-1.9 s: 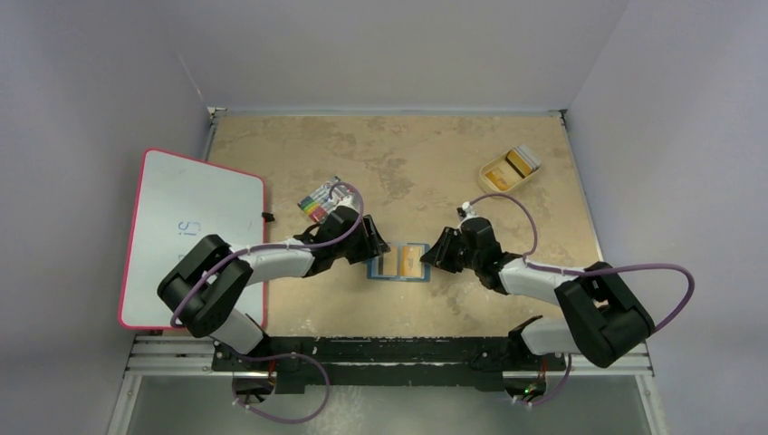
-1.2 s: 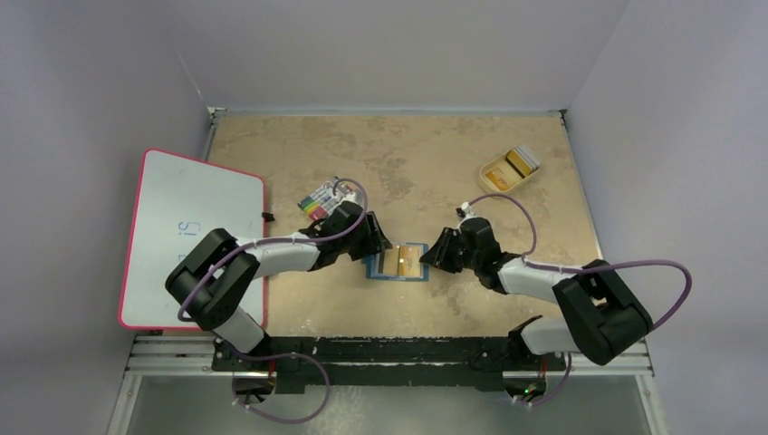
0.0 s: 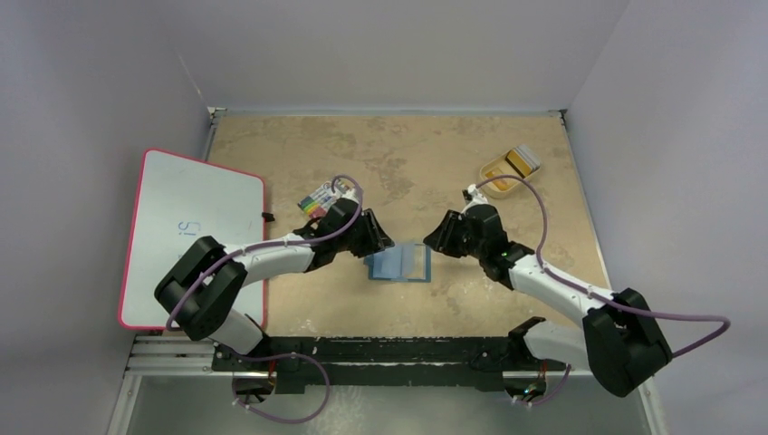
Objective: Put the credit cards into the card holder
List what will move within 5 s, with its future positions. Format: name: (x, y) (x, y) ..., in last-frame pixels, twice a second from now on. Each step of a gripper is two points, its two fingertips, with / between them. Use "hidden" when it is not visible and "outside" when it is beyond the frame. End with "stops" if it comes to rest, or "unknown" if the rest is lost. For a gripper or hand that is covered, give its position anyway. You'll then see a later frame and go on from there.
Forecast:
gold card with black stripe: (518, 162) (518, 162) hidden hidden hidden hidden hidden hidden hidden (483, 154) (416, 193)
robot's left gripper: (384, 246)/(392, 243) (365, 243)/(377, 239) (354, 226)/(374, 224) (346, 229)/(366, 228) (344, 227)/(365, 226) (344, 228)/(366, 227) (344, 228)/(365, 227) (344, 228)/(365, 227) (346, 231)/(367, 229) (354, 235)/(372, 232) (349, 250)/(364, 246)
robot's right gripper: (425, 240)/(431, 242) (445, 176)/(462, 177) (508, 156)/(529, 154) (517, 159)/(537, 152) (526, 159)/(544, 152) (528, 157)/(538, 153) (529, 156)/(533, 154) (526, 156)/(526, 156) (521, 157)/(521, 157) (501, 145)/(501, 145) (426, 188)/(426, 188)

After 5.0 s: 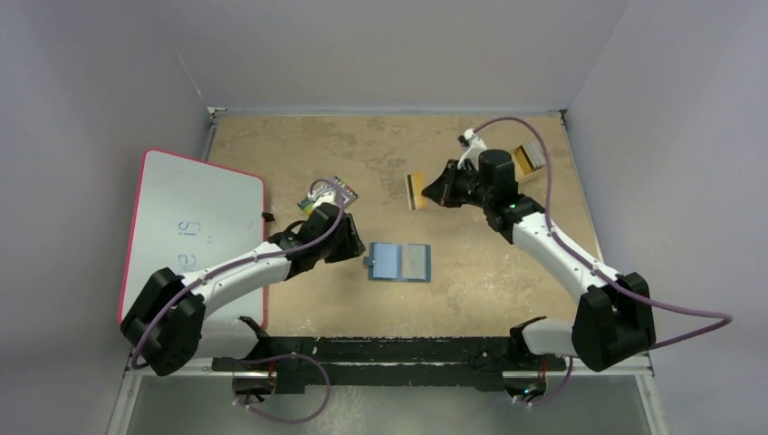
gold card with black stripe: (416, 191) (408, 228) (411, 246) (412, 255) (411, 260) (409, 261) (407, 261) (409, 260) (405, 259) (399, 260) (392, 260)
robot's left gripper: (348, 251)/(363, 247) (355, 265)/(365, 261) (366, 264)/(373, 262) (366, 265)/(371, 263) stops
robot's right gripper: (424, 190)/(424, 190) (414, 227)/(414, 227) (416, 244)/(416, 244) (418, 257)/(418, 257) (416, 261)/(416, 261) (414, 262)/(414, 262) (413, 260)/(413, 260) (414, 257)/(414, 257) (412, 257)/(412, 257) (402, 260)/(402, 260) (397, 257)/(401, 258)

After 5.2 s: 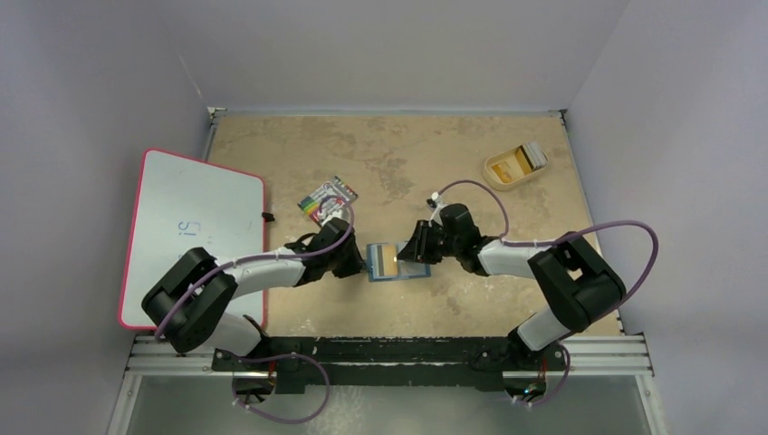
gold card with black stripe: (524, 159) (524, 159) hidden hidden hidden hidden hidden hidden hidden hidden (480, 149)
robot's left gripper: (364, 268)/(367, 267) (349, 250)/(367, 246) (330, 230)/(354, 229) (318, 235)/(344, 235) (314, 234)/(340, 234) (313, 233)/(339, 233) (311, 232)/(338, 233) (311, 232)/(338, 233) (311, 232)/(338, 233) (311, 233)/(338, 233) (318, 230)/(343, 227)
robot's right gripper: (398, 256)/(403, 257) (394, 211)/(404, 210) (468, 151)/(484, 148) (513, 165)/(530, 161) (526, 156)/(544, 151) (529, 164)/(546, 159) (531, 160)/(545, 156) (533, 159)/(541, 157) (535, 157)/(537, 157) (527, 153)/(527, 153) (495, 149)/(495, 149)

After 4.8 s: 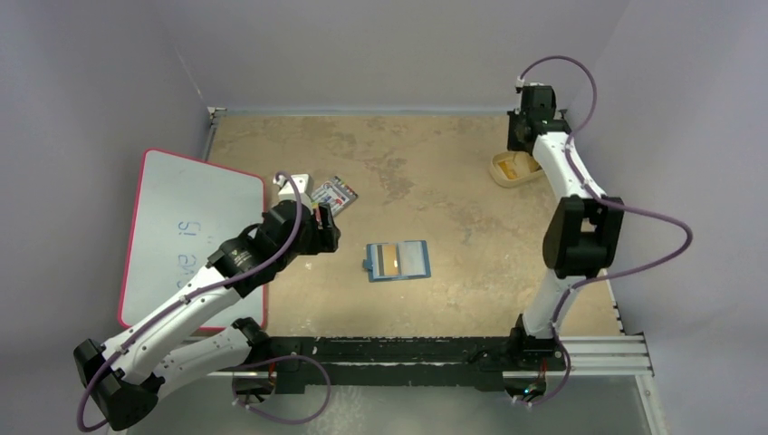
gold card with black stripe: (510, 131) (421, 185) (402, 203) (400, 205) (396, 222) (393, 238) (392, 249) (391, 260) (395, 257) stops
robot's left gripper: (312, 232)/(339, 232) (337, 228)/(359, 221) (360, 209)/(374, 202) (391, 200)/(394, 198) (388, 211)/(389, 210) (389, 250)/(390, 249) (391, 257)/(393, 257) (389, 254)/(391, 253) (393, 251)/(394, 251) stops
robot's right gripper: (516, 145)/(516, 145) (430, 188)/(430, 188) (413, 209)/(413, 209) (412, 210)/(412, 210) (411, 218)/(416, 218) (420, 236)/(428, 237) (423, 246)/(427, 247) stops

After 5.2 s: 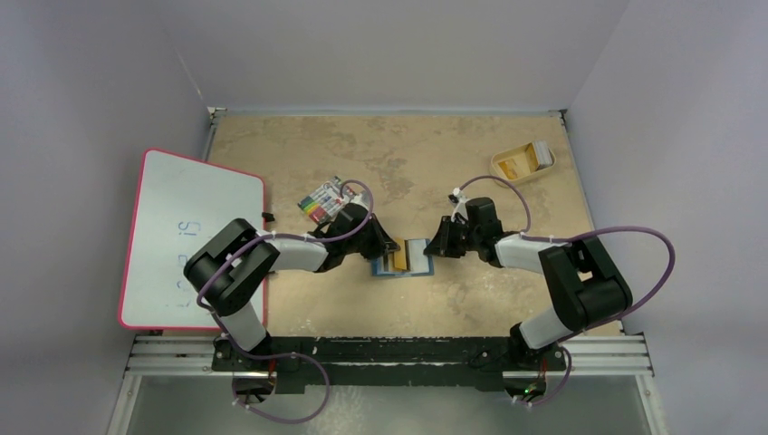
robot's left gripper: (398, 248)/(399, 248) (398, 250)/(399, 249) (395, 254)/(402, 250) (387, 252)/(397, 247) (381, 253)/(393, 248) (390, 259)/(401, 254) (398, 263)/(409, 258) (400, 262)/(411, 257) (394, 261)/(406, 255) (359, 267)/(373, 261) (363, 267)/(367, 265)

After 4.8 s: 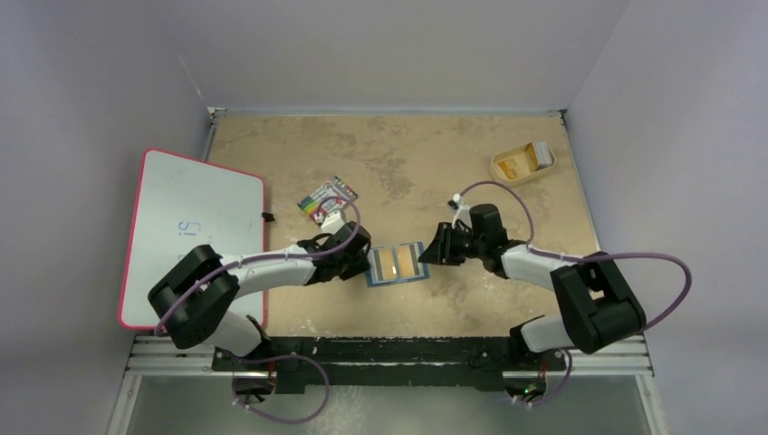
blue card holder: (397, 264) (401, 260) (402, 258) (402, 258) (405, 256) (410, 253) (414, 249) (409, 246) (400, 244) stops
robot's left gripper: (360, 268)/(369, 264) (366, 266)/(368, 266) (368, 265)/(369, 264) (368, 264)/(369, 264) (366, 263)/(368, 262) (376, 251)/(378, 250) (398, 238)/(399, 237) (400, 240)/(401, 239) (366, 252)/(368, 251) stops
robot's right gripper: (419, 259)/(425, 259) (414, 257)/(420, 257) (409, 252)/(414, 252) (408, 251)/(414, 251) (414, 246)/(425, 245) (419, 250)/(427, 249) (418, 250)/(424, 249) (421, 245)/(433, 245) (431, 245)/(444, 247) (423, 237)/(436, 239) (410, 235)/(421, 236)

